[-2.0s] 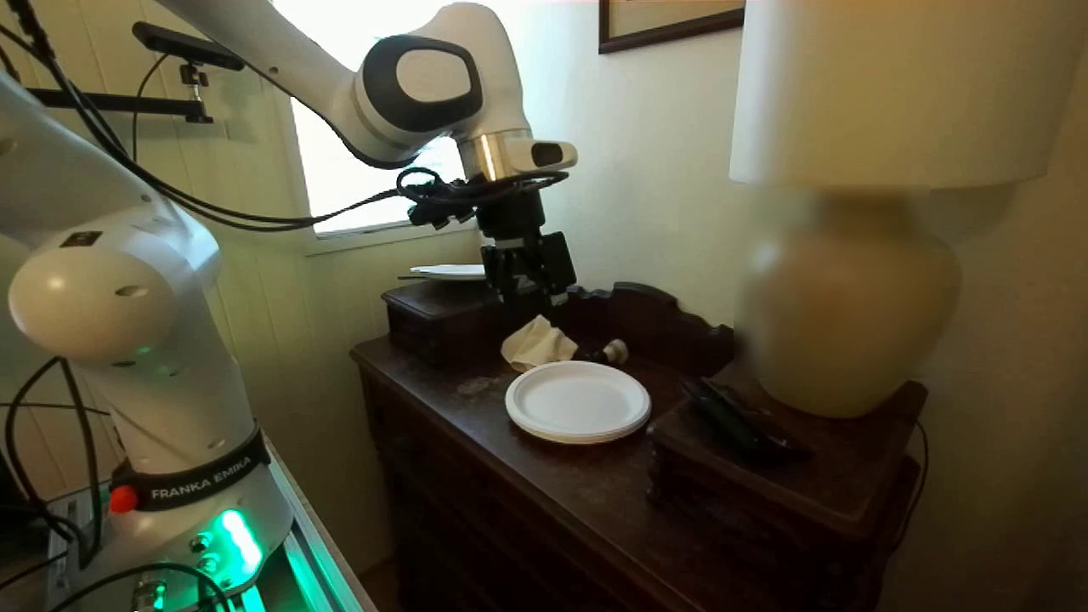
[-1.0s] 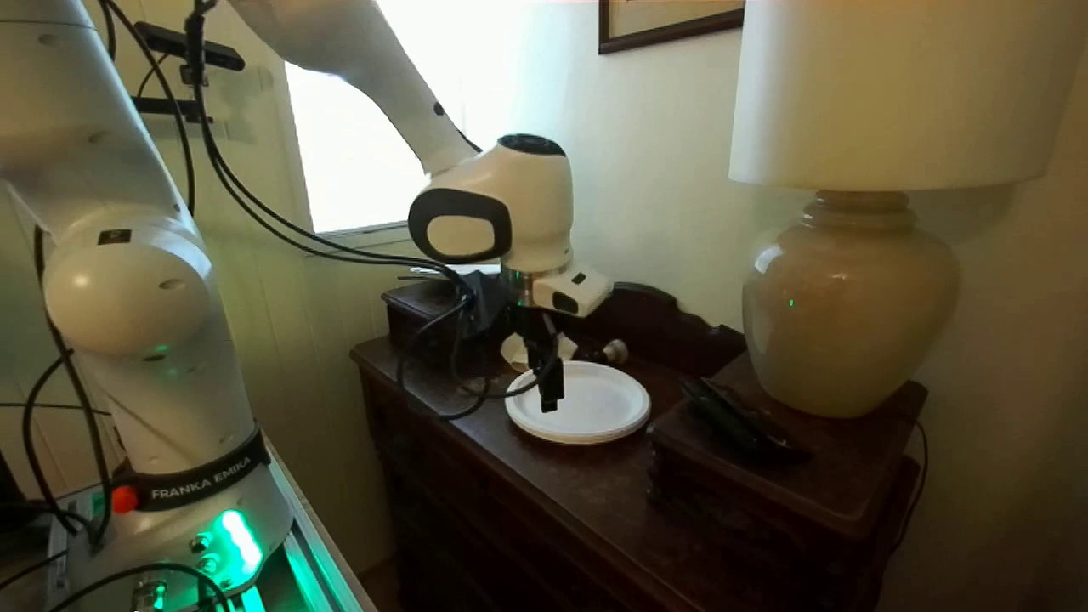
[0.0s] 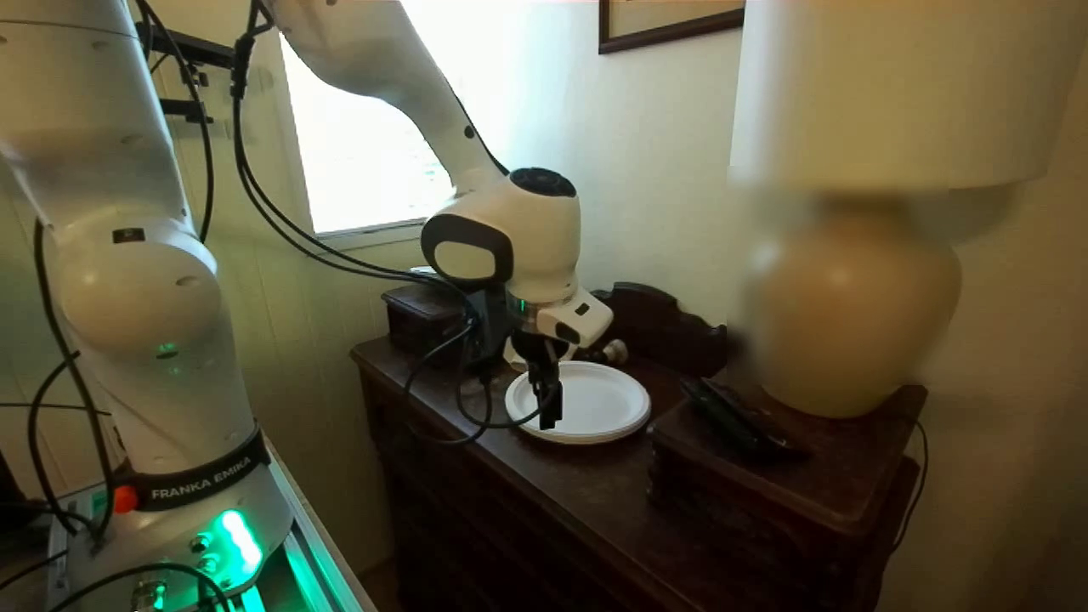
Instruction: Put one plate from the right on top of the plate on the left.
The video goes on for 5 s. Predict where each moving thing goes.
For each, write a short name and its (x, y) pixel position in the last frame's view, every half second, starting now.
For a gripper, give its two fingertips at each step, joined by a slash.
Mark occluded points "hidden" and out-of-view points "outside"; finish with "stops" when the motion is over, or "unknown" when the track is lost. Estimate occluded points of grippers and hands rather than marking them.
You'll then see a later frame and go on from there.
white paper plate: (578, 400) (578, 400) (578, 400) (578, 400) (579, 398) (581, 390) (587, 373) (589, 355) (583, 327) (564, 277) (538, 230)
gripper: (547, 426)/(536, 384) (564, 438)/(557, 398) (580, 439)/(576, 420) (588, 444)/(585, 430) (592, 435)/(590, 429) (595, 428)/(594, 421) (602, 393)/(602, 391) (600, 359)/(599, 356) (591, 313)/(590, 311) (575, 266)/(574, 264) (543, 215)/(541, 212)

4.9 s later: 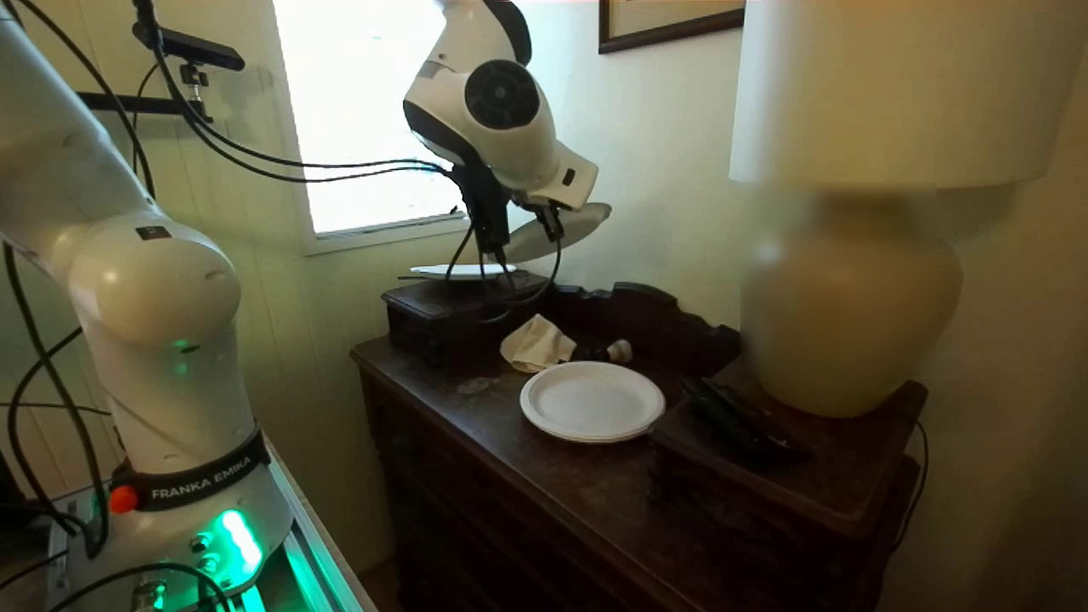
white paper plate: (547, 235) (480, 200) (459, 194) (454, 192) (457, 201) (460, 210) (456, 225) (456, 242) (456, 254) (459, 266) (461, 270)
gripper: (548, 221)/(547, 219) (486, 185)/(485, 183) (467, 188)/(466, 186) (464, 187)/(463, 185) (480, 192)/(479, 190) (474, 214)/(474, 212) (477, 228)/(477, 226) (476, 246)/(476, 243) (475, 256)/(475, 254) (476, 265)/(475, 247) (484, 269)/(476, 233)

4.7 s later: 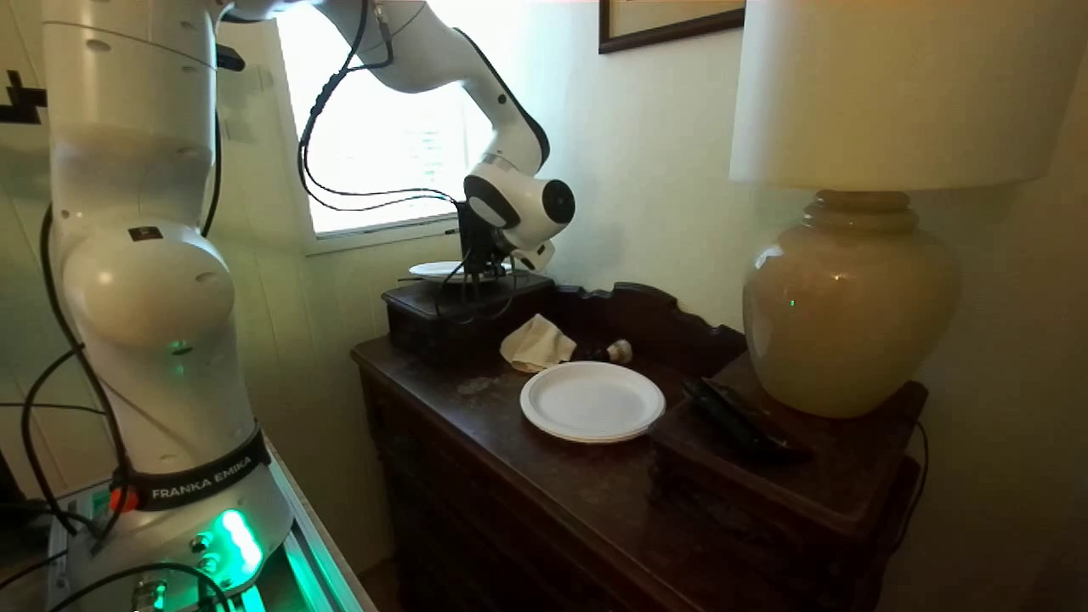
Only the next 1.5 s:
gripper: (478, 270)/(475, 244) (484, 262)/(473, 225) (474, 238)/(450, 208) (508, 219)/(474, 202)

